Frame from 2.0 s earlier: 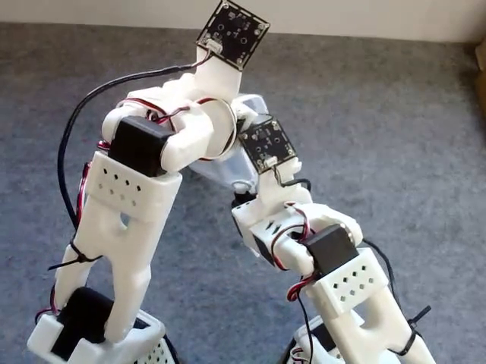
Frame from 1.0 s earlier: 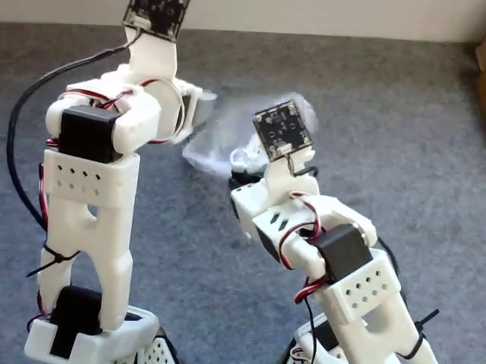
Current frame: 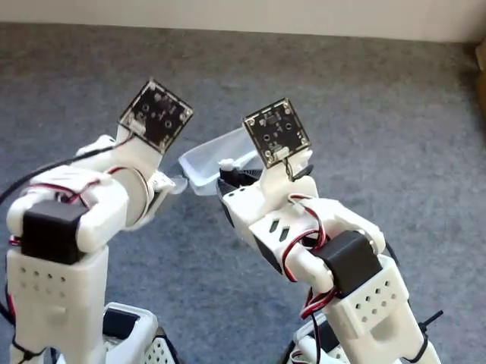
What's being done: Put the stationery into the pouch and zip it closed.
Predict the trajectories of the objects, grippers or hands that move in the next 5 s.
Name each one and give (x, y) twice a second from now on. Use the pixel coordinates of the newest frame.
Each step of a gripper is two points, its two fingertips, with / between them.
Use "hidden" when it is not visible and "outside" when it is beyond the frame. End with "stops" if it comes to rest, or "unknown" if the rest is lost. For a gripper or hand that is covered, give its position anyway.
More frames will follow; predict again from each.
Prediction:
translucent zipper pouch: (237, 158) (240, 156) (242, 155) (242, 149) (241, 140) (241, 139) stops
left gripper: (146, 149)/(185, 177) (171, 152)/(205, 192) (185, 152)/(215, 190) (202, 152)/(223, 179) (215, 154)/(223, 163) stops
right gripper: (220, 177)/(231, 171) (222, 173)/(233, 167) (226, 170)/(236, 164) (232, 166)/(243, 160) (250, 155)/(260, 150) (269, 139)/(278, 134) (288, 122)/(296, 118) (278, 134)/(295, 129) (262, 153)/(289, 146) (255, 154)/(279, 140) (267, 146)/(284, 137)

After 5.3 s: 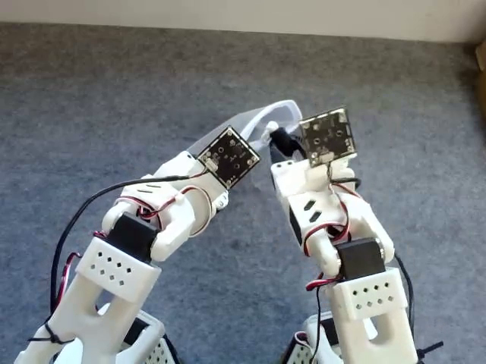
translucent zipper pouch: (244, 136) (245, 134) (267, 119) (305, 129) (293, 134) (291, 150) (292, 168) (293, 175) (285, 170) (273, 170) (261, 172)
left gripper: (215, 155)/(222, 163) (216, 154)/(224, 162) (209, 154)/(218, 162) (205, 153)/(214, 160) (194, 149)/(231, 178) (185, 142)/(240, 178) (224, 145)/(263, 191) (252, 159)/(272, 197) (258, 170)/(266, 184) (243, 174)/(249, 184) (224, 178)/(230, 187)
right gripper: (274, 141)/(286, 136) (294, 121)/(305, 117) (341, 100)/(353, 95) (381, 96)/(393, 92) (311, 117)/(324, 113) (288, 140)/(301, 135) (290, 170)/(303, 164) (296, 183)/(309, 177) (307, 174)/(320, 169) (320, 162)/(333, 156) (333, 150)/(346, 144)

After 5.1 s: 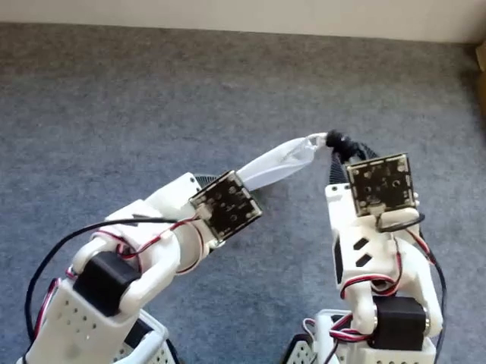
translucent zipper pouch: (258, 173) (244, 172) (230, 172) (222, 171) (222, 173) (222, 174) (222, 173) (223, 172) (221, 170) (220, 168) (206, 149)
left gripper: (220, 179)/(226, 188) (206, 181)/(212, 190) (192, 183)/(198, 191) (183, 184)/(190, 192) (183, 186)/(190, 193) (184, 187)/(191, 194) (185, 187)/(192, 194) (186, 187)/(193, 194) (183, 183)/(190, 191) (179, 180)/(186, 188) (166, 160)/(175, 168)
right gripper: (336, 147)/(349, 142) (342, 162)/(371, 154) (348, 177)/(393, 167) (321, 193)/(374, 176) (262, 189)/(310, 166) (248, 173)/(294, 152) (262, 160)/(296, 145) (281, 150)/(301, 141) (305, 148)/(338, 140) (329, 147)/(375, 140) (340, 158)/(395, 153)

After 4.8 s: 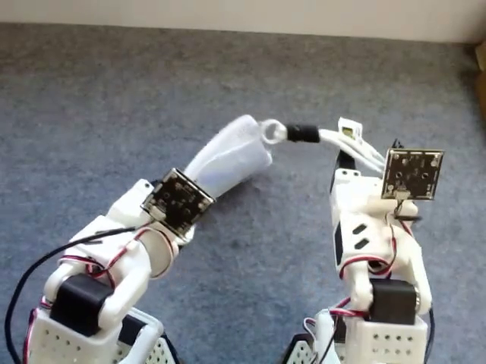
translucent zipper pouch: (219, 167) (190, 132) (185, 140) (203, 182) (210, 202) stops
left gripper: (177, 178)/(185, 186) (157, 140)/(166, 149) (167, 148)/(177, 157) (186, 191)/(203, 205) (158, 182)/(197, 218) (106, 184)/(125, 191) (110, 212)/(123, 216) (120, 225)/(131, 228) (127, 228)/(137, 231) stops
right gripper: (343, 146)/(397, 140) (336, 175)/(391, 170) (333, 191)/(388, 185) (332, 194)/(386, 189) (331, 203)/(380, 197) (324, 221)/(334, 219) (327, 233)/(337, 232) (324, 245)/(334, 243) (320, 251)/(330, 249) (320, 249)/(329, 247) (319, 247)/(329, 245)

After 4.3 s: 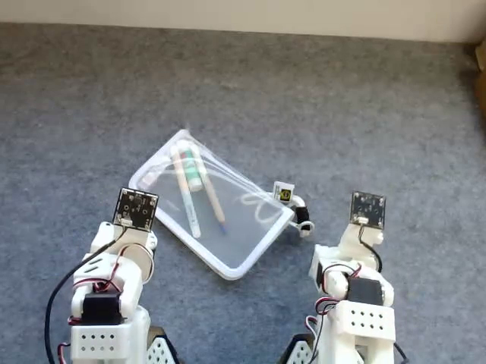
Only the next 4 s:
left gripper: (127, 227)/(137, 230) (127, 227)/(137, 230) (127, 227)/(137, 230) (127, 227)/(137, 230) (127, 227)/(137, 230) (128, 239)/(139, 242) (130, 248)/(140, 251) stops

